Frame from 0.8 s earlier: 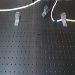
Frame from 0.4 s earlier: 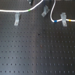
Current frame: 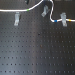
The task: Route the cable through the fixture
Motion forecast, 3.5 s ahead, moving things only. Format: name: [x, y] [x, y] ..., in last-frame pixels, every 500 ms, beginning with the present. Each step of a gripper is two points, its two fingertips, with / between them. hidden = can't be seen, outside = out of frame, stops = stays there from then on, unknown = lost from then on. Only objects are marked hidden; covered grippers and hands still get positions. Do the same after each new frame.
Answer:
white cable with colored bands: [39, 11] [39, 11] [38, 10] [38, 10] [38, 10] stops
robot gripper: [48, 0]/[49, 0] [47, 0]/[47, 0] outside outside outside outside [40, 1]/[41, 2] [39, 1]/[40, 2]

